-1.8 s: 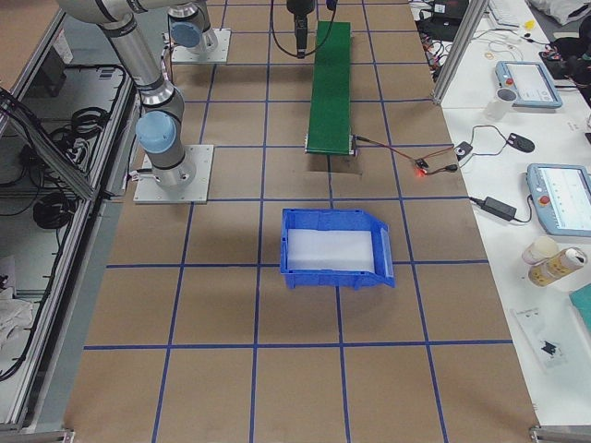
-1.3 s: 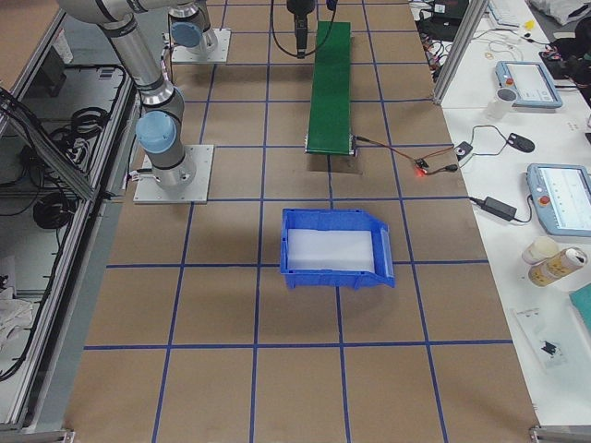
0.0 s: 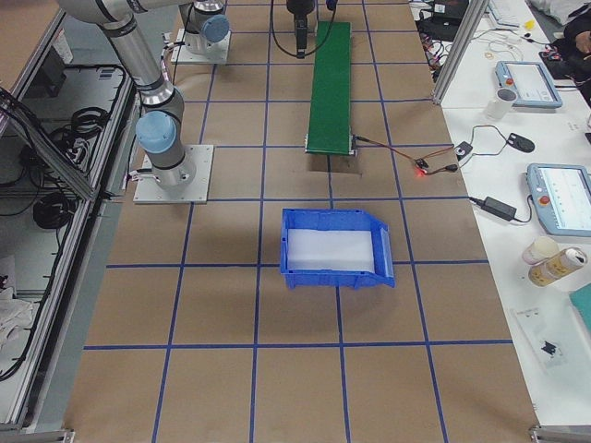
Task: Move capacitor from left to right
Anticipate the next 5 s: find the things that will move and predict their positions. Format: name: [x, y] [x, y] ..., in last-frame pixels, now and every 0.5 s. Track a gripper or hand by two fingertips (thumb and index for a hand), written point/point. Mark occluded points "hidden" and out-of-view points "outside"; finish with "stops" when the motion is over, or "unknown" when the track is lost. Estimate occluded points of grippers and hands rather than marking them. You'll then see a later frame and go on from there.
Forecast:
person's hand: [578, 39]/[582, 35] [575, 42]/[577, 42] [572, 44]/[572, 48] [570, 46]/[569, 53] outside outside outside outside outside outside outside
robot's left gripper: outside outside outside outside/[301, 5] outside/[296, 6] outside/[295, 2] outside outside [339, 14]/[339, 19] [343, 20]/[343, 25] [339, 23]/[340, 28]

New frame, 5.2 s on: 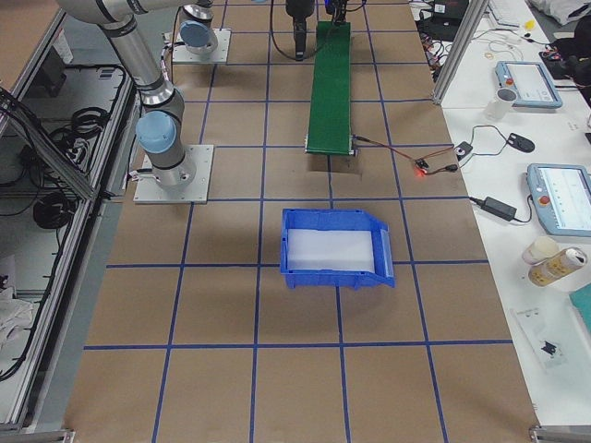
small dark cylindrical capacitor: [337, 24] [337, 29] [336, 34] [336, 38] hidden hidden hidden hidden hidden hidden hidden
robot's left gripper: [337, 24]/[337, 29] [334, 27]/[334, 32] [334, 28]/[335, 36] [328, 5]/[330, 17] outside outside stops
robot's right gripper: [299, 43]/[300, 61] [299, 43]/[300, 61] [299, 43]/[300, 61] [301, 49]/[302, 66] [311, 76]/[312, 92] [325, 97]/[325, 114] [326, 106]/[326, 127] [326, 108]/[325, 130] [328, 109]/[330, 131] stops

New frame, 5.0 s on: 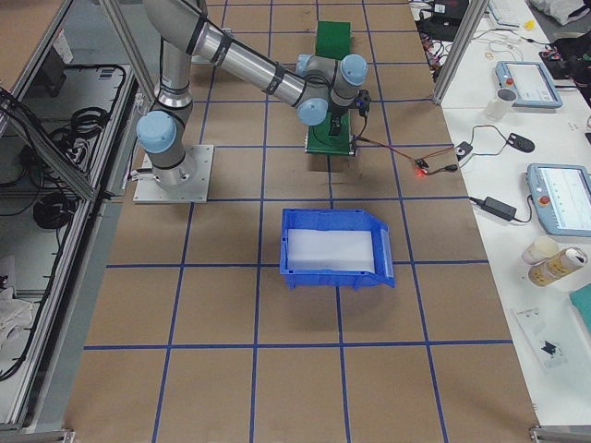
small dark cylindrical capacitor: hidden hidden hidden hidden hidden hidden hidden [337, 127] [348, 127] [350, 157] [346, 203]
robot's right gripper: [330, 112]/[331, 134] [331, 112]/[330, 133] [331, 112]/[330, 133] [331, 112]/[330, 133] [331, 112]/[330, 133] [330, 112]/[330, 133] [330, 114]/[330, 133] [331, 121]/[331, 128] [345, 120]/[345, 128] [353, 149]/[357, 157] [343, 209]/[350, 216]

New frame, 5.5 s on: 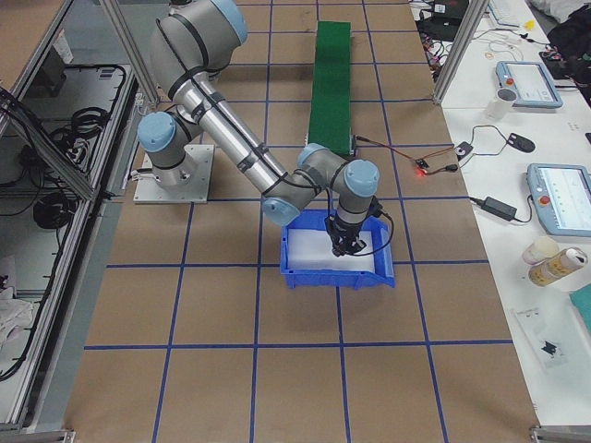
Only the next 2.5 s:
small dark cylindrical capacitor: [343, 251] [347, 256] [352, 260] [351, 260] stops
robot's right gripper: [335, 246]/[343, 253] [331, 242]/[347, 256] [324, 196]/[344, 217] [314, 122]/[327, 144] [309, 67]/[316, 87] [312, 45]/[317, 63]

